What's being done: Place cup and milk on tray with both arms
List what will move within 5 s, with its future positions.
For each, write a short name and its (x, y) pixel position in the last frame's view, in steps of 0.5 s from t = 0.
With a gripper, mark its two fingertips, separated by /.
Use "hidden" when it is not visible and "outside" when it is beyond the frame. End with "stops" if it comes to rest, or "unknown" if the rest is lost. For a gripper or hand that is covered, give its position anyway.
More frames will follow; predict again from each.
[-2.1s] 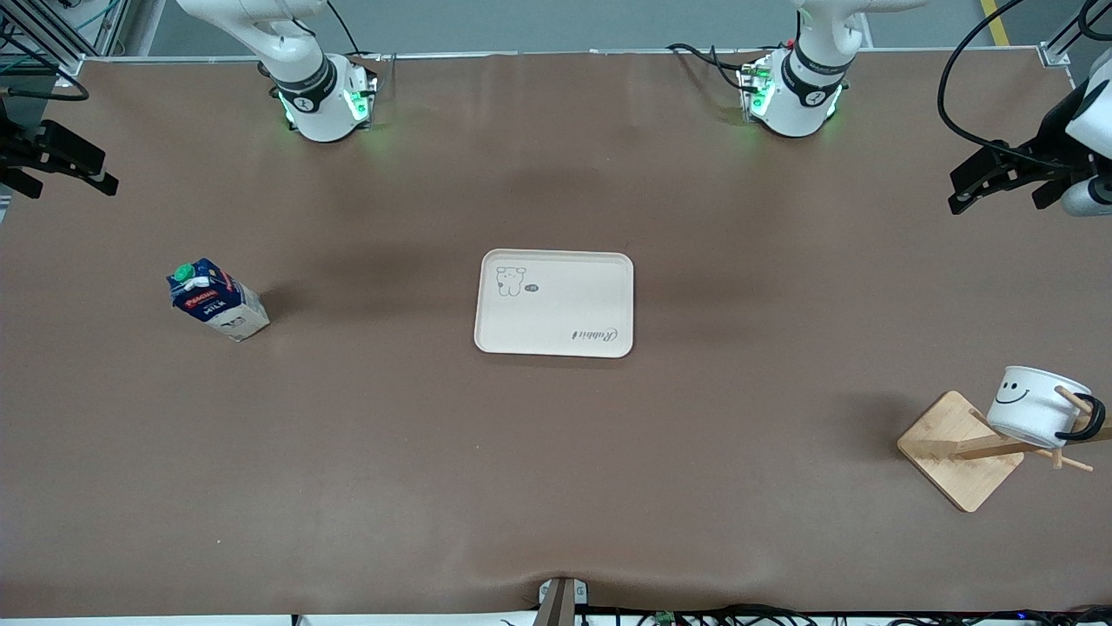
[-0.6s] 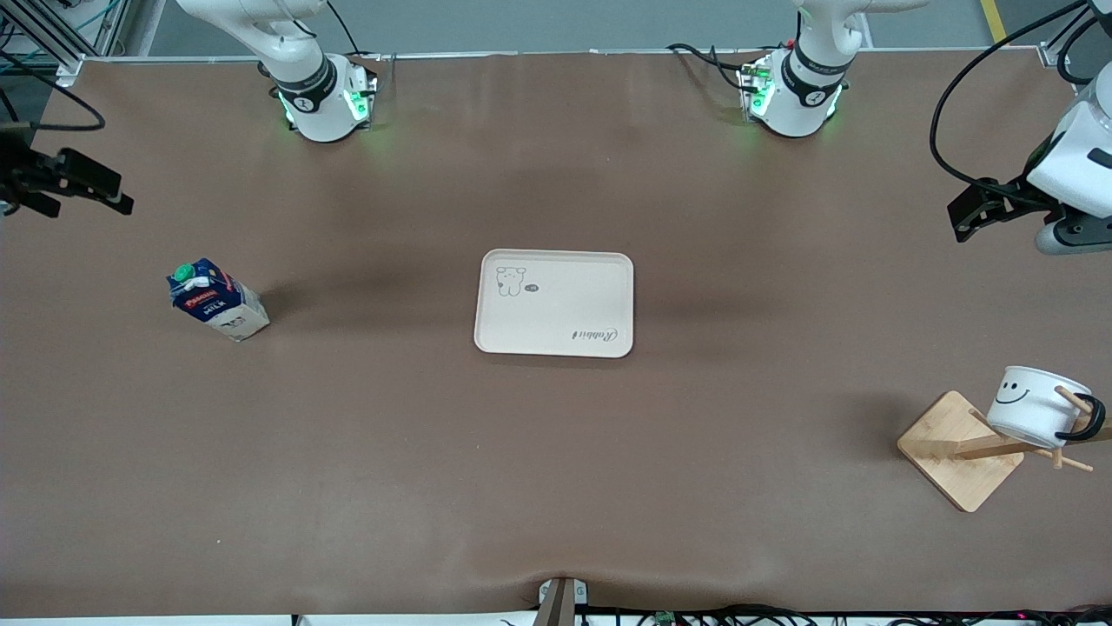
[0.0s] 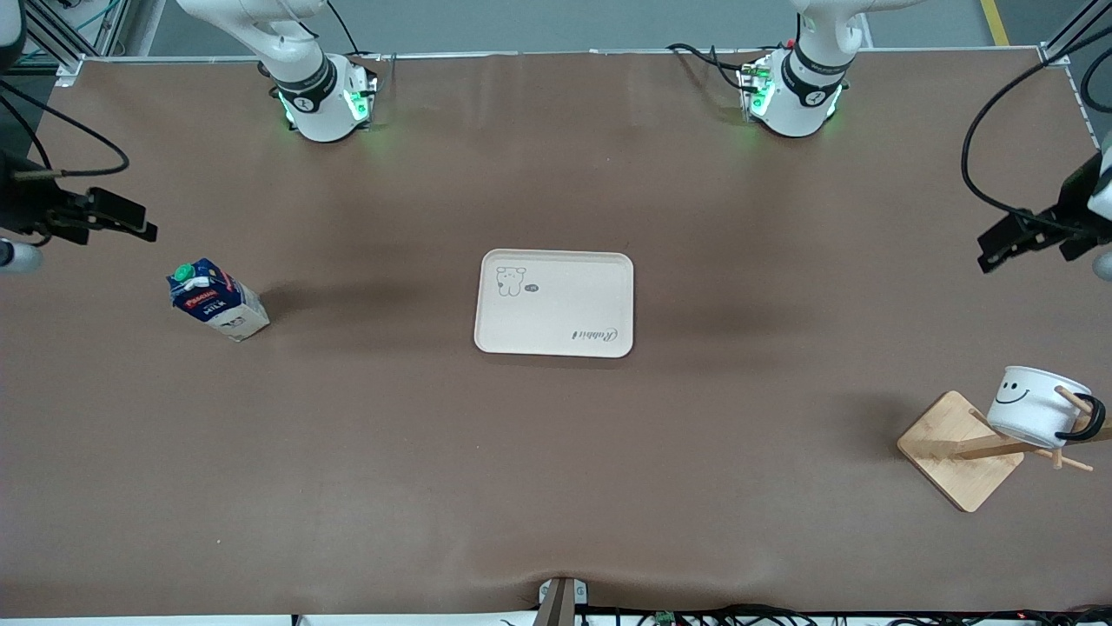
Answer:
blue and white milk carton: (217, 299) (217, 299) (217, 299) (217, 299) (217, 299) (217, 299) (219, 301) (220, 301) (224, 295) (214, 290) (176, 291)
white smiley mug: (1041, 405) (1041, 405) (1041, 405) (1041, 405) (1041, 408) (1041, 410) (1042, 412) (1035, 399) (1005, 376) (919, 355) (797, 336)
robot's left gripper: (986, 266)/(1061, 255) (975, 325)/(1038, 313) (1010, 344)/(1068, 327) (1013, 371)/(1066, 354) (1011, 395)/(1058, 380) (1011, 399)/(1041, 389) (1011, 399)/(1022, 396) (1007, 395)/(1011, 394) (977, 362)/(982, 361) (904, 338)/(908, 337) (774, 330)/(778, 329)
robot's right gripper: (91, 238)/(154, 235) (125, 263)/(181, 262) (140, 248)/(192, 249) (154, 268)/(202, 273) (131, 292)/(184, 291) (164, 291)/(214, 284) (172, 298)/(222, 285) (169, 298)/(216, 281) (179, 287)/(215, 274) (187, 273)/(213, 263) (116, 281)/(145, 276)

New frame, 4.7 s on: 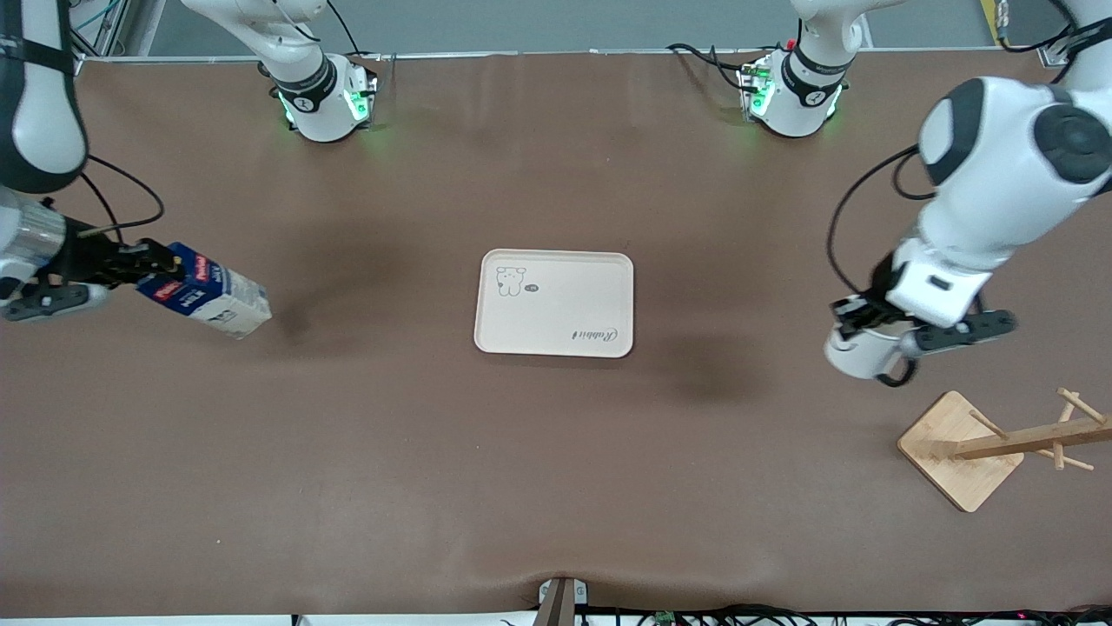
blue and white milk carton: (205, 290) (155, 292) (169, 283) (239, 276) (306, 268) (364, 248) (420, 233) (468, 248) (515, 262) (528, 265) (528, 264)
white smiley mug: (867, 349) (744, 325) (662, 303) (636, 298) (613, 294) stops
robot's left gripper: (846, 335)/(850, 334) (727, 321)/(730, 319) (637, 310)/(640, 307) (600, 303)/(602, 300) (589, 300)/(591, 297) (596, 304)/(597, 301) (589, 318)/(602, 294) (654, 374)/(677, 329) (780, 410)/(810, 366) (909, 380)/(956, 347) (963, 321)/(1027, 298)
robot's right gripper: (155, 281)/(184, 273) (101, 286)/(130, 281) (113, 279)/(145, 275) (184, 274)/(218, 274) (260, 261)/(294, 259) (332, 235)/(368, 236) (386, 224)/(421, 224) (448, 239)/(481, 243) (502, 243)/(531, 252) (505, 248)/(529, 257) (491, 245)/(537, 262)

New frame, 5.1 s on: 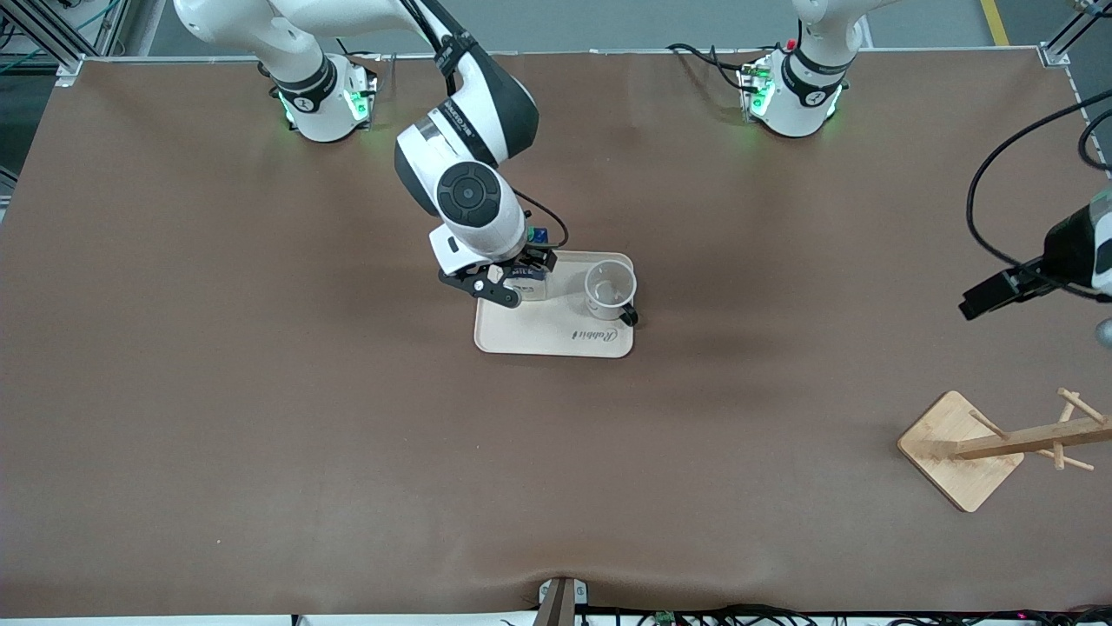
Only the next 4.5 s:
robot's left gripper: (967, 313)/(1032, 291) (1003, 238)/(1084, 223) (982, 191)/(1061, 183) (968, 189)/(1046, 182) (967, 190)/(1046, 183) (954, 190)/(1032, 185) (952, 190)/(1031, 185) (949, 194)/(1027, 189) (936, 194)/(1014, 190) (939, 197)/(1017, 194)
robot's right gripper: (491, 245)/(538, 262) (467, 223)/(519, 242) (399, 254)/(456, 274) (244, 273)/(305, 287) (68, 244)/(133, 249) (94, 214)/(155, 216) (69, 225)/(138, 224) stops

